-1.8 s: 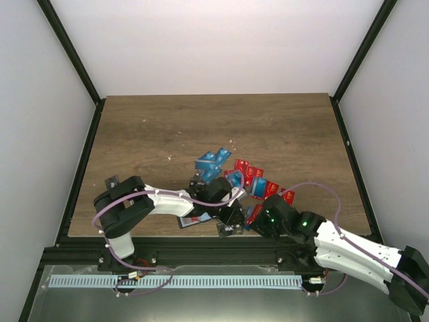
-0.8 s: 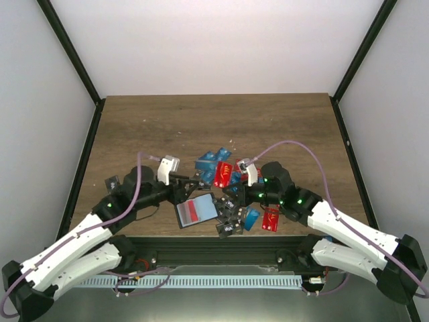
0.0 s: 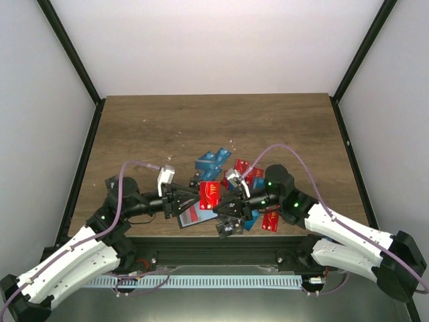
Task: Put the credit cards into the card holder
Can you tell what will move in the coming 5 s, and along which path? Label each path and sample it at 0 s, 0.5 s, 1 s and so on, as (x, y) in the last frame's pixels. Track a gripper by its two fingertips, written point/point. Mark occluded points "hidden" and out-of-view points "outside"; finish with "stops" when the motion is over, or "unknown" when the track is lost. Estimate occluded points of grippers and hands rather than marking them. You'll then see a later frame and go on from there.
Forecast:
red credit card: (209, 195) (207, 197) (196, 201) (193, 208) (195, 210) (198, 209) (200, 207) (201, 205) (201, 205) (204, 205) (207, 205)
robot's left gripper: (198, 193)/(200, 198) (202, 197)/(202, 197) (190, 198)/(190, 198) (190, 205)/(190, 205) (193, 207)/(193, 207) (195, 207)/(195, 207) (197, 204)/(198, 204) (198, 202)/(198, 202) (198, 202)/(198, 202) (202, 203)/(202, 203) (204, 204)/(204, 204)
robot's right gripper: (213, 210)/(213, 210) (211, 213)/(211, 211) (207, 202)/(215, 196) (214, 199)/(221, 198) (215, 200)/(221, 199) (214, 203)/(219, 202) (215, 207)/(219, 206) stops

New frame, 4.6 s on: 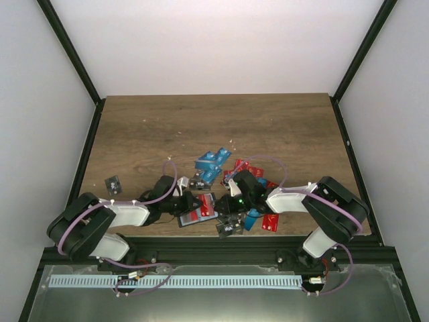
red credit card: (204, 205) (207, 205) (208, 206) (207, 207) (207, 207) (207, 207) (207, 206) (207, 206) (206, 206) (202, 205) (195, 209)
robot's left gripper: (202, 203)/(202, 203) (204, 204)/(205, 204) (198, 207)/(204, 204) (194, 204)/(196, 203) (200, 209)/(200, 209) (202, 210)/(202, 210) (202, 210)/(202, 210) (200, 209)/(200, 209) (200, 210)/(201, 210) (194, 206)/(195, 206) (176, 198)/(178, 198)
robot's right gripper: (214, 209)/(218, 209) (214, 209)/(218, 209) (216, 206)/(221, 205) (214, 207)/(220, 206) (213, 214)/(219, 213) (212, 214)/(218, 214) (209, 213)/(215, 213) (209, 211)/(215, 211) (209, 212)/(215, 211) (199, 209)/(205, 208) (175, 215)/(181, 214)

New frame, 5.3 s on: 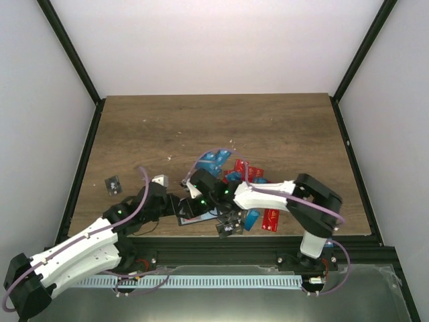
black VIP credit card: (227, 229) (227, 229) (227, 229) hidden hidden (233, 225) (232, 210) (223, 193) (215, 205) (213, 201) (191, 197)
robot's left gripper: (177, 200)/(179, 199) (202, 211)/(205, 212) (217, 219)/(220, 221) (216, 220)/(219, 221) (223, 226)/(225, 227) (224, 230)/(227, 232) (211, 208)/(218, 212) (204, 198)/(209, 204) (205, 204)/(207, 208) (209, 204)/(209, 204) (188, 198)/(188, 198)
robot's right gripper: (176, 215)/(183, 212) (217, 218)/(231, 217) (224, 229)/(238, 235) (221, 234)/(232, 242) (222, 232)/(229, 239) (229, 235)/(230, 236) (235, 215)/(235, 215) (220, 205)/(220, 205) (218, 216)/(218, 216) (216, 217)/(216, 212) (212, 206)/(220, 202)

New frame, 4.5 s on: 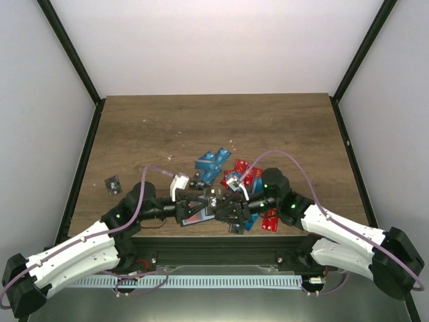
black VIP credit card: (212, 201) (191, 199) (193, 209) (195, 212) (196, 211) (195, 211) (195, 211) (194, 211) (192, 211) (194, 211) (195, 208)
robot's left gripper: (208, 203)/(208, 203) (187, 200)/(187, 200) (191, 210)/(191, 210) (192, 211)/(192, 211) (193, 211)/(193, 210) (192, 210)/(192, 209) (192, 211)/(192, 211) (191, 211)/(192, 211) (189, 211)/(189, 210) (190, 211)/(190, 211) (192, 209)/(192, 209)
robot's right gripper: (216, 217)/(216, 211) (212, 206)/(220, 202) (212, 207)/(222, 205) (213, 210)/(223, 208) (211, 211)/(221, 209) (210, 211)/(219, 209) stops

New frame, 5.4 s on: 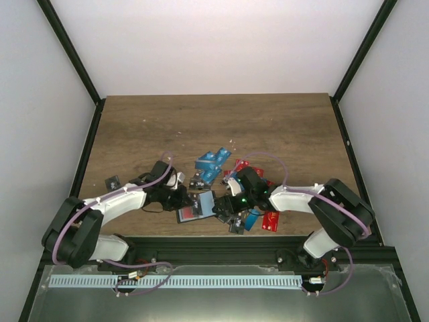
red credit card: (188, 209) (190, 207) (192, 207) (192, 207) (192, 207) (192, 207) (193, 206) (194, 206) stops
black VIP credit card: (195, 205) (197, 204) (199, 204) (201, 204) (205, 204) (208, 203) (210, 202) (211, 201) (211, 201) stops
black card holder with clear sleeves: (196, 207) (199, 206) (200, 205) (200, 205) (200, 205) (200, 205) (201, 204) (202, 204) stops
robot's left gripper: (192, 203)/(193, 203) (194, 203)/(194, 203) (195, 203)/(195, 203) (198, 203)/(198, 203) (201, 203)/(201, 203) (205, 204)/(205, 204) (207, 203)/(208, 203) (197, 204)/(207, 202) (179, 199)/(194, 197) stops
robot's right gripper: (213, 210)/(222, 207) (212, 208)/(219, 206) (212, 210)/(218, 209) (212, 209)/(219, 208) (211, 209)/(219, 208) (211, 209)/(220, 208) (212, 208)/(220, 207) (215, 201)/(224, 199) (223, 197)/(234, 193) (220, 201)/(231, 195) (223, 193)/(234, 188)

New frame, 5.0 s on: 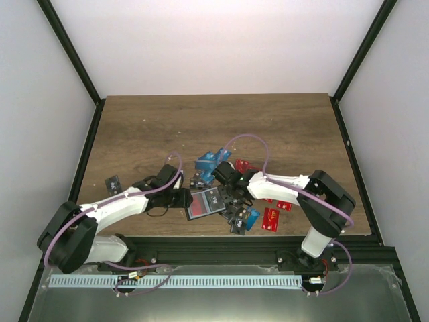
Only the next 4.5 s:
robot's left gripper: (180, 199)/(192, 199) (179, 199)/(191, 199) (177, 201)/(189, 201) (180, 201)/(190, 201) (182, 201)/(192, 200) (179, 200)/(192, 199) (181, 200)/(194, 198) (184, 201)/(196, 199) (175, 207)/(188, 204) (180, 209)/(193, 205)
robot's right gripper: (223, 193)/(234, 188) (228, 190)/(235, 188) (227, 193)/(236, 190) (229, 194)/(235, 192) (226, 194)/(227, 194) (224, 196)/(225, 196) (221, 198)/(222, 198) stops

